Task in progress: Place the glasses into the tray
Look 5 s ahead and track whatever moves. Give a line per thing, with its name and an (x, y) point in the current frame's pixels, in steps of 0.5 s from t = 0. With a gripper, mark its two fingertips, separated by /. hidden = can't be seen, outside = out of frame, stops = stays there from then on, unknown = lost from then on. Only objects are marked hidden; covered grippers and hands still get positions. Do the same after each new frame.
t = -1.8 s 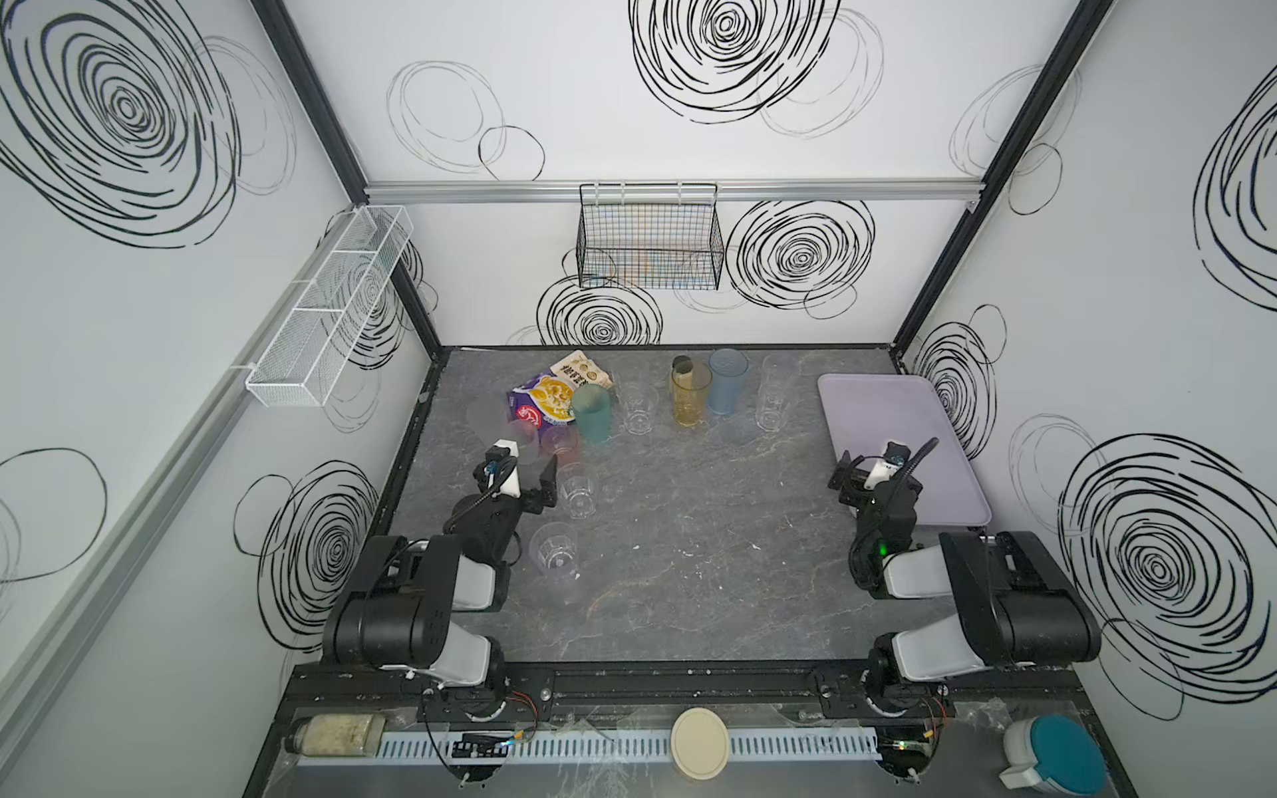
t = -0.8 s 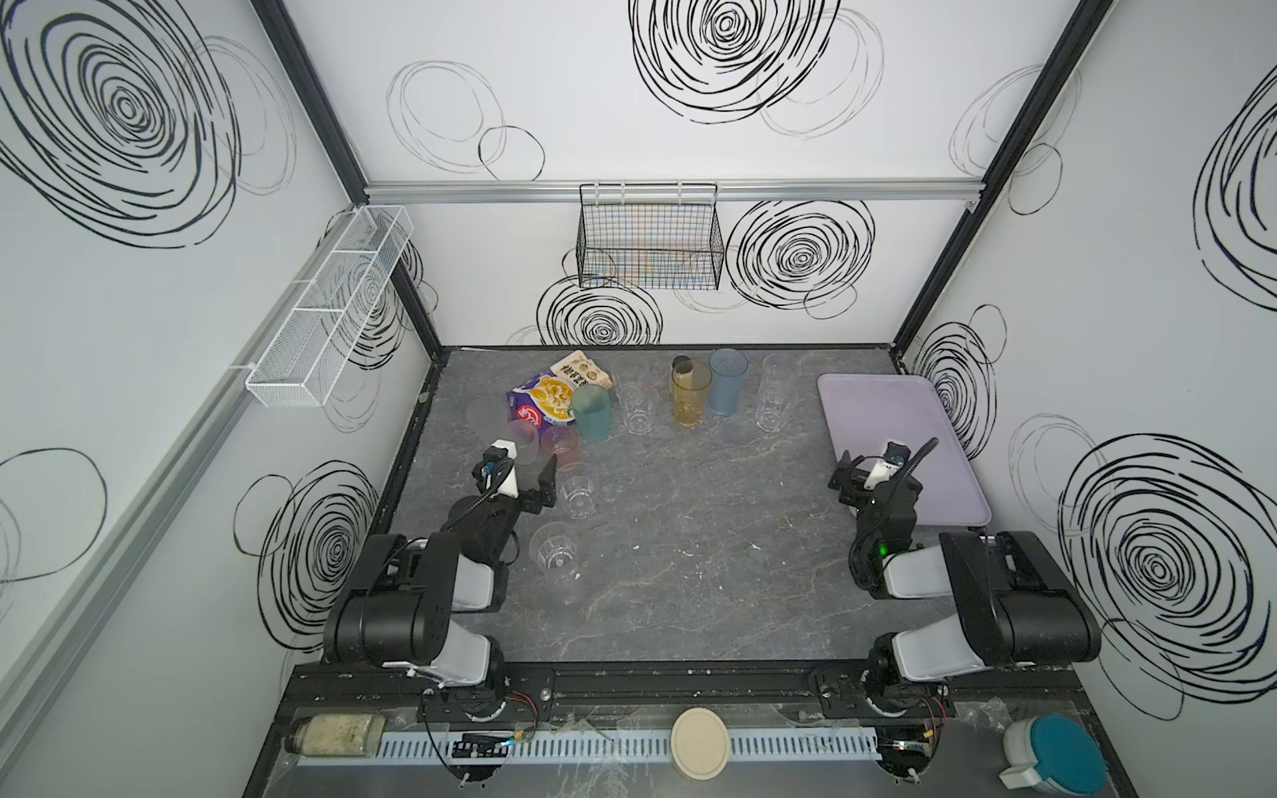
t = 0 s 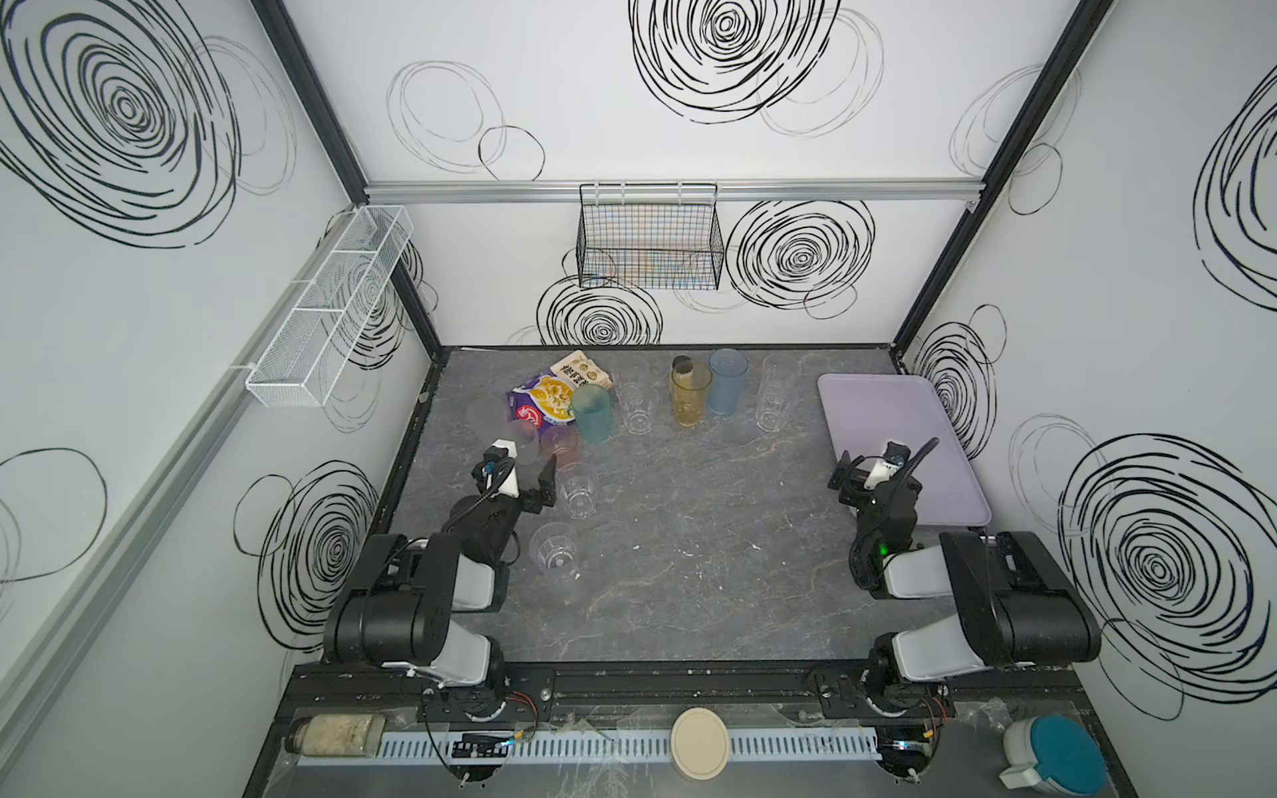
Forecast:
lilac tray: (902, 449) (902, 449) (902, 449) (902, 449) (902, 449) (902, 449) (897, 453) (874, 461) (851, 471) (849, 478) (842, 490)
robot's left gripper: (512, 450)/(556, 458) (498, 459)/(547, 462) (473, 460)/(525, 452) (460, 445)/(508, 423) (494, 433)/(530, 408) (583, 437)/(633, 438) (606, 445)/(657, 454) (611, 446)/(659, 456) (615, 459)/(668, 473) (623, 470)/(676, 487) (616, 471)/(669, 488)
robot's right gripper: (843, 453)/(893, 465) (844, 444)/(895, 456) (832, 431)/(884, 443) (832, 416)/(861, 429) (826, 438)/(863, 461) (838, 462)/(862, 485) (821, 473)/(846, 495) (758, 500)/(784, 518) (767, 501)/(795, 509) (767, 532)/(778, 533) (747, 527)/(749, 527)

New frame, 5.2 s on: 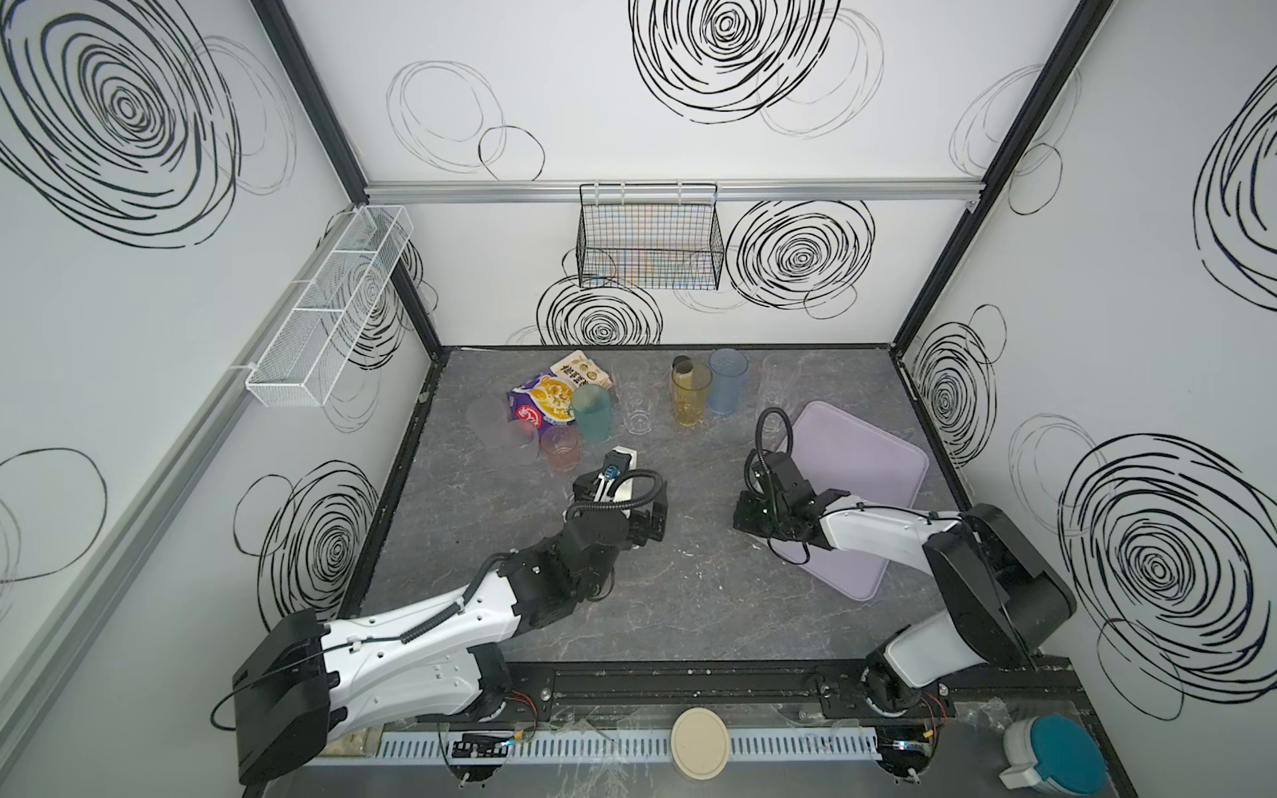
lilac tray: (838, 497) (804, 501) (804, 501) (804, 500) (804, 499) (776, 513) (748, 527) stops
robot's left gripper: (610, 468)/(664, 483) (598, 466)/(652, 478) (632, 479)/(683, 499) (686, 513)/(732, 547) (670, 496)/(718, 523) (654, 492)/(703, 516) (642, 495)/(689, 516) (664, 519)/(708, 544) (661, 522)/(704, 542) (661, 514)/(700, 529) (658, 490)/(693, 500)
robot's right gripper: (732, 520)/(733, 521) (690, 492)/(691, 493) (791, 475)/(810, 486) (856, 513)/(875, 532) (853, 530)/(856, 533) (813, 552)/(815, 555) (805, 531)/(820, 545) (804, 486)/(823, 496) (823, 484)/(841, 497) (828, 514)/(846, 527) (805, 531)/(823, 543)

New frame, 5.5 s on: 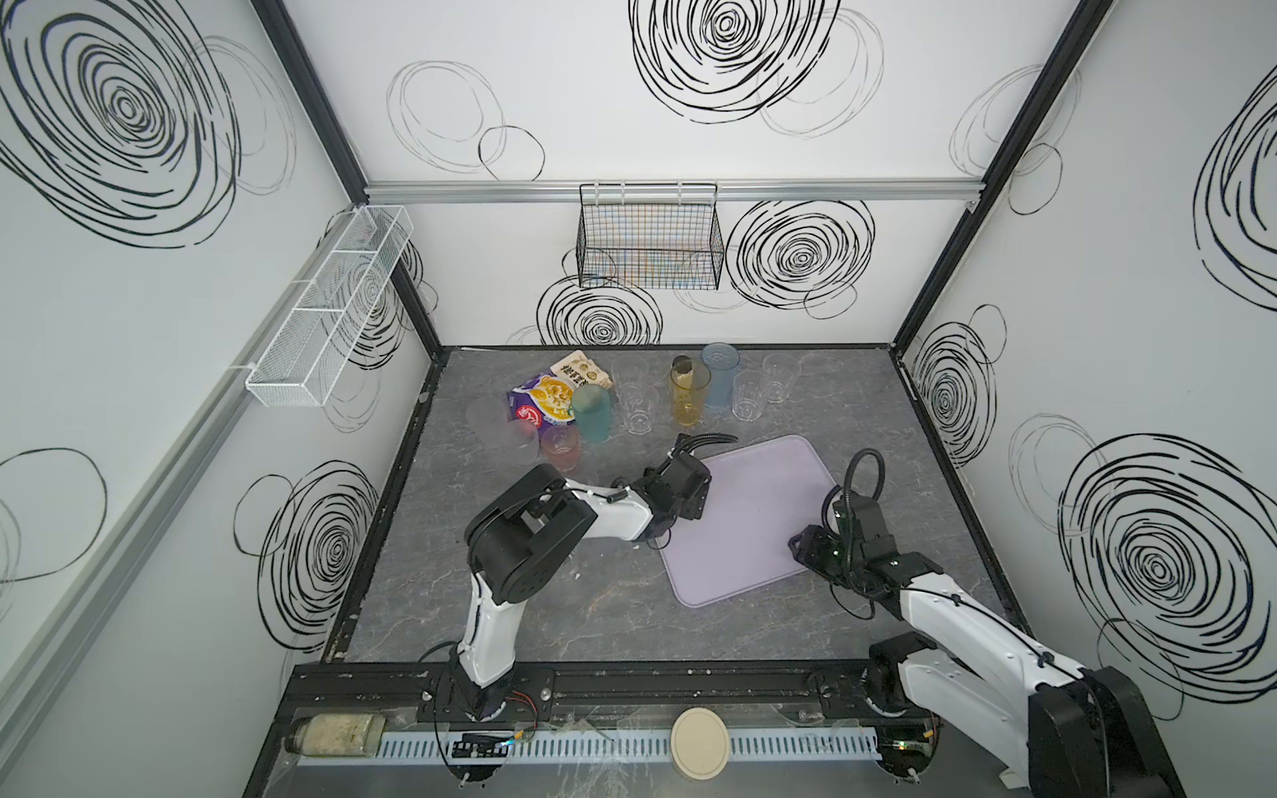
amber glass: (688, 391) (688, 391) (688, 391) (688, 391) (688, 391) (686, 392) (686, 384) (680, 437) (661, 454) (664, 441) (663, 439)
robot's left gripper: (662, 477)/(698, 487) (661, 451)/(702, 462) (581, 418)/(631, 421) (542, 448)/(590, 446) (580, 471)/(628, 478) (578, 469)/(626, 475) (573, 468)/(622, 473) stops
robot's right gripper: (787, 545)/(803, 556) (767, 505)/(785, 514) (727, 473)/(746, 477) (718, 386)/(738, 391) (703, 376)/(718, 380) (704, 379)/(707, 380) (711, 376)/(713, 376) (702, 418)/(704, 417) (675, 439)/(676, 438) (690, 421)/(691, 421) (682, 423)/(684, 423)

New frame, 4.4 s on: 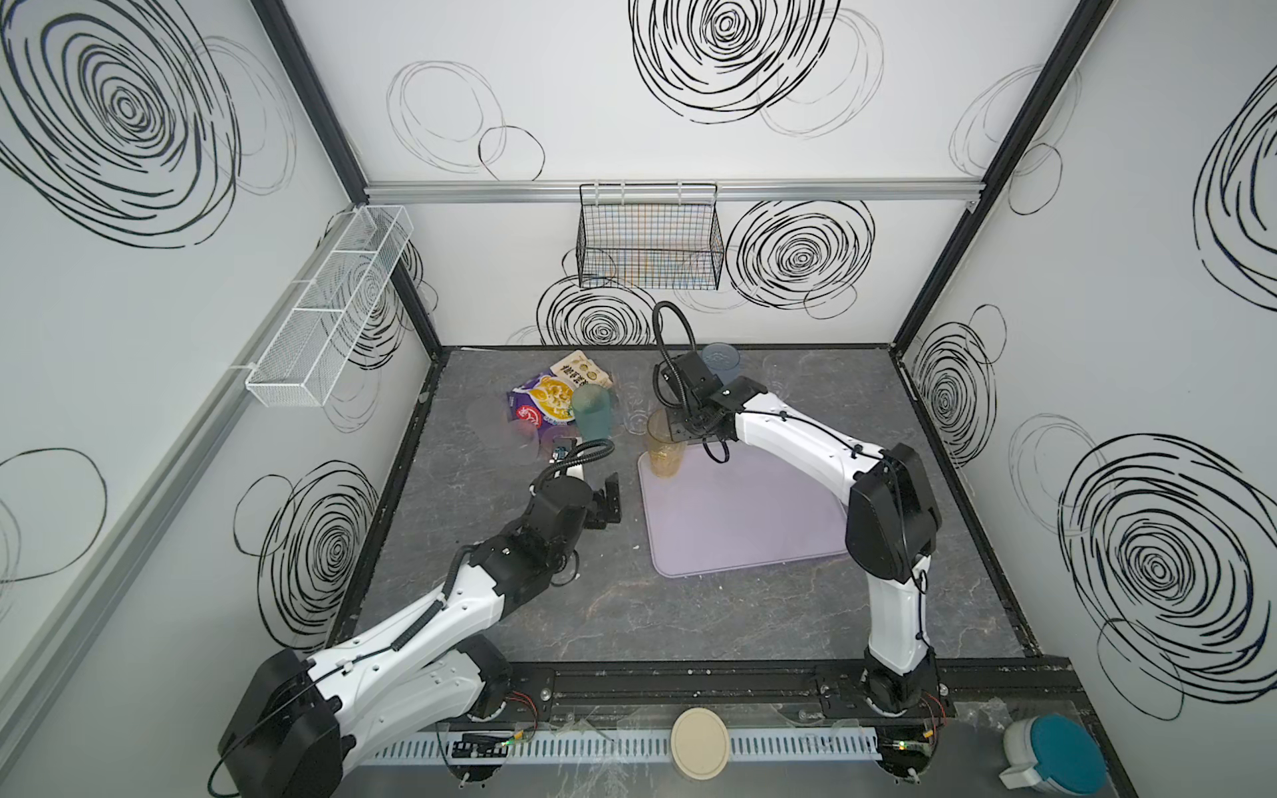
blue glass: (718, 375) (718, 375) (718, 375) (718, 375) (718, 375) (718, 375) (718, 375) (717, 375) (719, 374) (726, 405) (701, 477)
robot's left gripper: (565, 476)/(615, 476) (568, 477)/(618, 477) (577, 485)/(627, 488) (575, 481)/(625, 484) (598, 453)/(648, 461) (629, 477)/(676, 492) (651, 492)/(691, 509) (651, 495)/(689, 508) (635, 476)/(674, 487) (566, 466)/(610, 470) (576, 500)/(619, 502)
robot's right gripper: (685, 423)/(687, 423) (684, 423)/(686, 422) (674, 421)/(676, 421) (667, 417)/(684, 415) (751, 367)/(770, 370) (740, 355)/(756, 359) (733, 349)/(744, 351) (734, 355)/(736, 355) (733, 343)/(735, 343) (751, 393)/(753, 393) (713, 460)/(715, 460)

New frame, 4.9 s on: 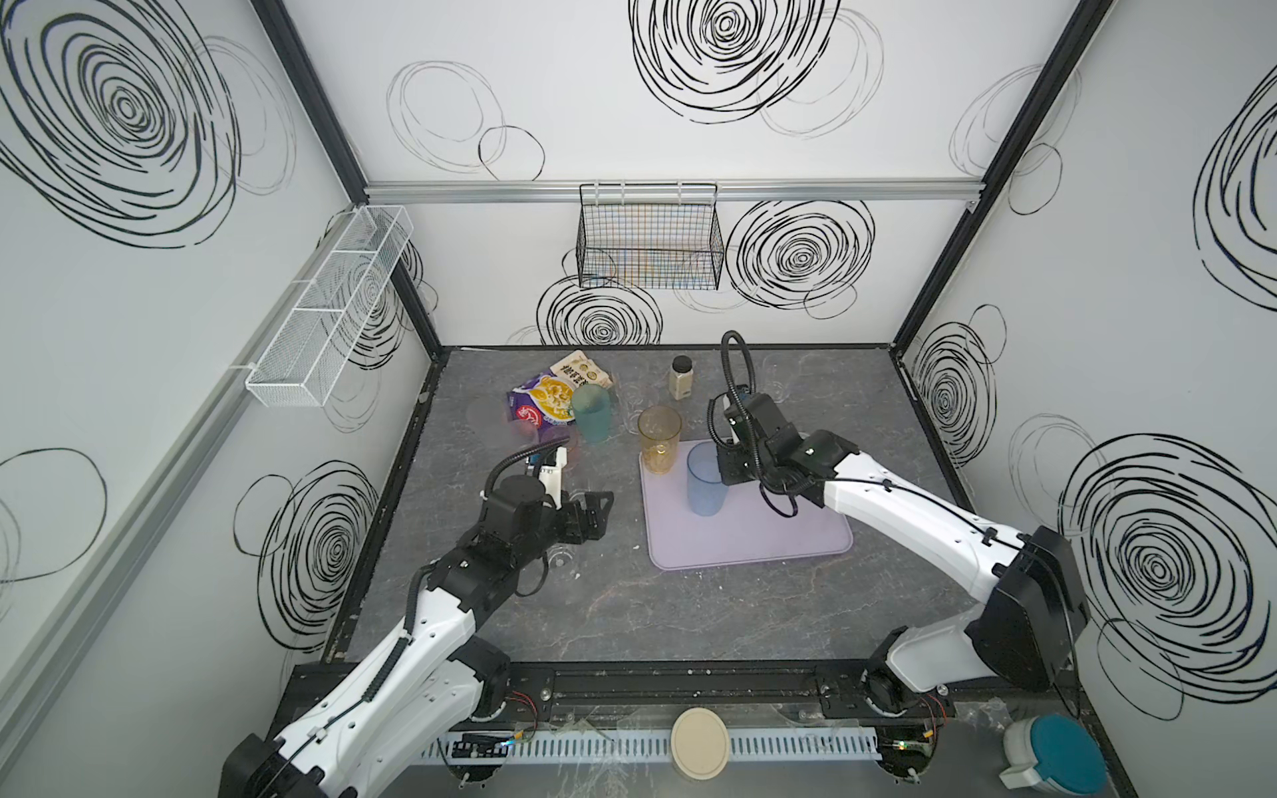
blue glass: (706, 477) (678, 480) stops
teal glass: (593, 413) (593, 413) (593, 413) (593, 413) (593, 413) (593, 413) (593, 413) (595, 413) (598, 413) (593, 394) (611, 386)
robot's left gripper: (571, 496)/(613, 497) (575, 503)/(618, 504) (568, 498)/(611, 498) (567, 497)/(611, 497) (561, 482)/(606, 480) (548, 405)/(591, 401) (545, 407)/(580, 406) (556, 397)/(583, 398) (581, 396)/(588, 397) (576, 389)/(577, 389) (578, 363)/(580, 363)
robot's right gripper: (724, 457)/(726, 456) (690, 462)/(691, 462) (686, 461)/(688, 460) (683, 462)/(687, 461) (677, 457)/(694, 455) (716, 456)/(732, 457) (716, 460)/(733, 461) (718, 465)/(734, 466) (718, 467)/(735, 468) (717, 457)/(734, 458) (725, 455)/(741, 456)

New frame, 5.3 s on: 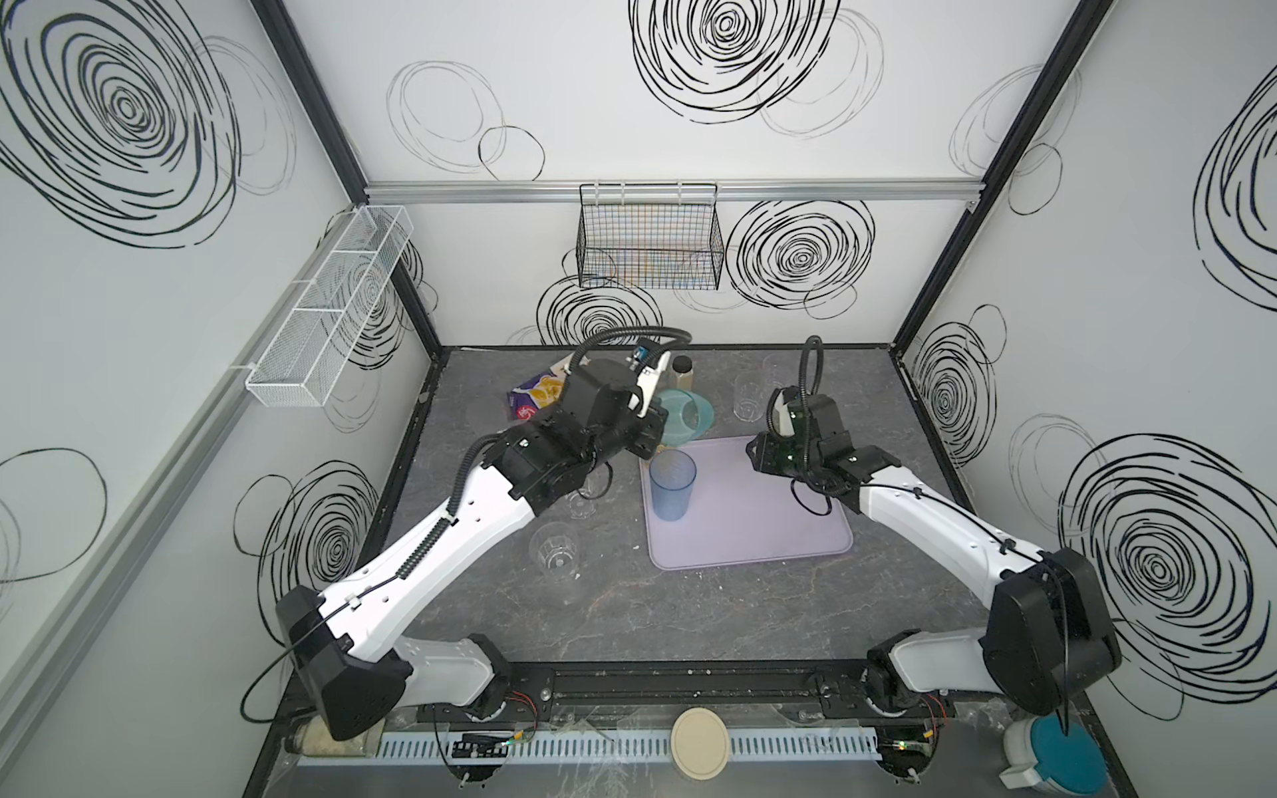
teal glass: (684, 417) (734, 513) (714, 527) (689, 528) (678, 531) stops
robot's left gripper: (657, 402)/(658, 402) (719, 491)/(720, 492) (700, 506)/(701, 507) (675, 510)/(677, 511) (666, 514)/(667, 515) (662, 513)/(664, 515) (658, 507)/(666, 515) (641, 472)/(660, 485) (583, 451)/(615, 458) (574, 447)/(607, 451) (554, 442)/(597, 445)
robot's right gripper: (744, 450)/(760, 453) (769, 457)/(785, 461) (768, 460)/(783, 464) (754, 469)/(769, 472) (749, 468)/(763, 471) (747, 470)/(761, 473) (746, 471)/(760, 474) (740, 477)/(754, 480) (699, 485)/(713, 486) stops

